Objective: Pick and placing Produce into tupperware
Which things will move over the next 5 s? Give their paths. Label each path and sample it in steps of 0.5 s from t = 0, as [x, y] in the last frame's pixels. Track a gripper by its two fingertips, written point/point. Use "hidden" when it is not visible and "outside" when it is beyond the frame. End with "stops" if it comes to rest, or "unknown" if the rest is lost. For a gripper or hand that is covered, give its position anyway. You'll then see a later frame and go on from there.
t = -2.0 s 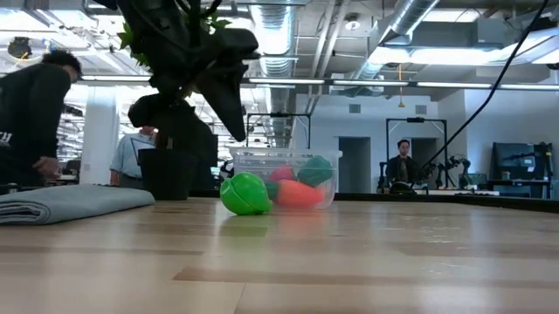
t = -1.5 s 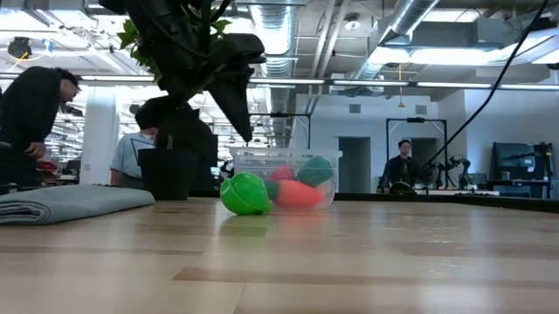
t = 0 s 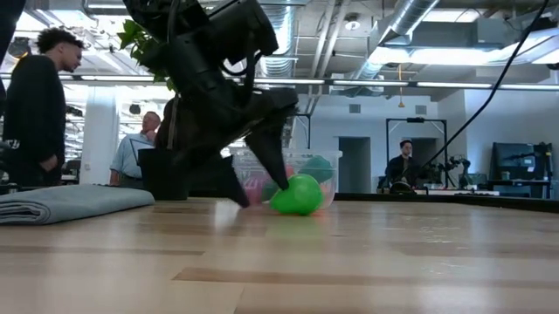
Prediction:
light green toy vegetable: [297, 194] [293, 194] [289, 194] [286, 194] [291, 194] [287, 194] stops
robot's left gripper: [251, 203]/[284, 188] [280, 182]/[312, 161] [254, 193]/[287, 177] [213, 194]/[230, 197] [156, 174]/[139, 202] [106, 89]/[84, 104] [59, 60]/[21, 56] [55, 58]/[19, 49] [58, 54]/[25, 41] stops
robot's right gripper: outside outside outside [480, 14]/[437, 33] [370, 167]/[349, 141] [307, 133]/[296, 116] [317, 178]/[293, 156] [308, 169]/[278, 143] [327, 181]/[295, 159] [319, 171]/[280, 143] [313, 171]/[269, 141]

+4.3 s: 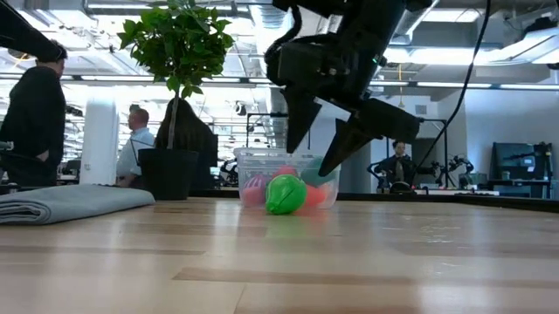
robot's left gripper: [58, 54]/[27, 40] [57, 57]/[28, 40] [55, 59]/[27, 41] [55, 59]/[28, 41] [55, 60]/[28, 42] [55, 60]/[28, 42] [55, 60]/[28, 42] [53, 64]/[25, 47] stops
robot's right gripper: [323, 176]/[290, 152] [318, 171]/[274, 140] [314, 174]/[268, 147] [311, 187]/[265, 161] [303, 190]/[260, 162] [303, 191]/[260, 164] [304, 193]/[260, 167] [300, 207]/[259, 184] [303, 205]/[263, 184] [306, 215]/[265, 194] [307, 215]/[270, 196]

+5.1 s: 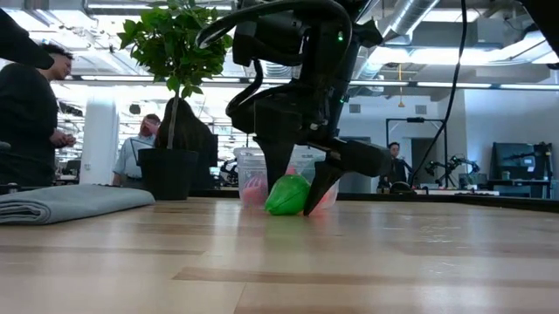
light green toy vegetable: [288, 194] [291, 194] [286, 178] [284, 151] [281, 125] [278, 103] [270, 102] [264, 108] [267, 123] [269, 142] [272, 161]
robot's left gripper: [51, 64]/[21, 44] [51, 64]/[21, 44] [51, 64]/[21, 44] [51, 63]/[19, 43] [54, 59]/[19, 45] [59, 54]/[17, 51] [64, 47]/[20, 51] [102, 34]/[88, 49] [106, 72]/[101, 86] stops
robot's right gripper: [308, 214]/[273, 197] [310, 213]/[278, 196] [305, 194]/[277, 178] [294, 160]/[267, 146] [300, 140]/[280, 129] [285, 115]/[278, 104] [267, 114]/[273, 108] [255, 111]/[271, 109] [261, 133]/[278, 130] [258, 141]/[275, 139] [255, 141]/[275, 142]

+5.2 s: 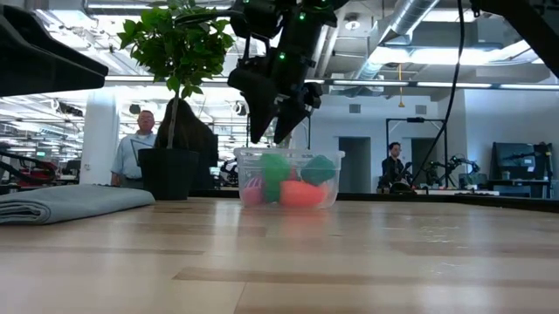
robot's left gripper: [106, 70]/[102, 84] [106, 72]/[102, 85] [105, 71]/[99, 85] [114, 49]/[113, 62] [115, 32]/[115, 43] [137, 13]/[146, 22] [164, 23]/[187, 26] [208, 6]/[222, 7] outside [237, 5]/outside [198, 18]/[194, 10]
robot's right gripper: [254, 141]/[276, 142] [248, 138]/[269, 136] [234, 127]/[246, 120] [185, 34]/[197, 46] outside outside outside outside outside/[339, 3] outside outside

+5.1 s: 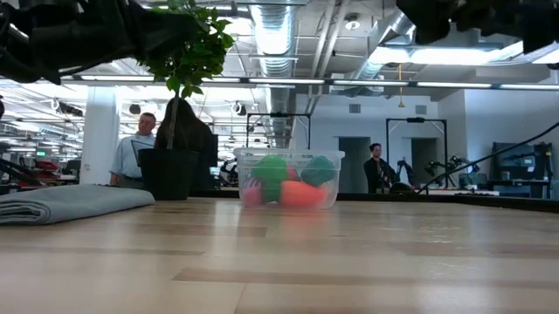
robot's left gripper: [197, 25]/[194, 18] [184, 51]/[183, 46] [176, 48]/[175, 43] [172, 65]/[174, 58] [167, 72]/[169, 64] [164, 72]/[165, 64] [145, 43]/[144, 33] [148, 62]/[147, 54] [147, 56]/[144, 47] [145, 47]/[141, 37] [144, 47]/[140, 36]
robot's right gripper: outside/[395, 1] [425, 10]/[399, 32] [431, 19]/[405, 39] [417, 36]/[400, 53] [427, 35]/[409, 54] [424, 44]/[408, 62] [424, 47]/[408, 64] [424, 46]/[408, 63] [443, 28]/[420, 44] [459, 18]/[432, 36] [475, 11]/[444, 30]

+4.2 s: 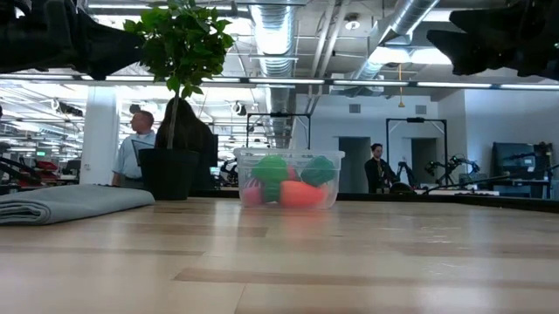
robot's left gripper: [146, 52]/[143, 43] [144, 46]/[141, 36] [143, 51]/[142, 41] [140, 64]/[146, 57] [136, 85]/[146, 81] [135, 89]/[145, 88] [135, 89]/[145, 89] [135, 89]/[145, 89] [135, 88]/[145, 87] [144, 78]/[145, 78] [139, 63]/[108, 56]
robot's right gripper: [449, 18]/[426, 36] [471, 10]/[441, 29] [467, 15]/[440, 35] [442, 54]/[430, 72] [438, 69]/[429, 86] [438, 72]/[428, 88] [437, 74]/[428, 90] [437, 74]/[428, 90] [437, 74]/[428, 89] [437, 74]/[428, 89] [445, 70]/[429, 87]

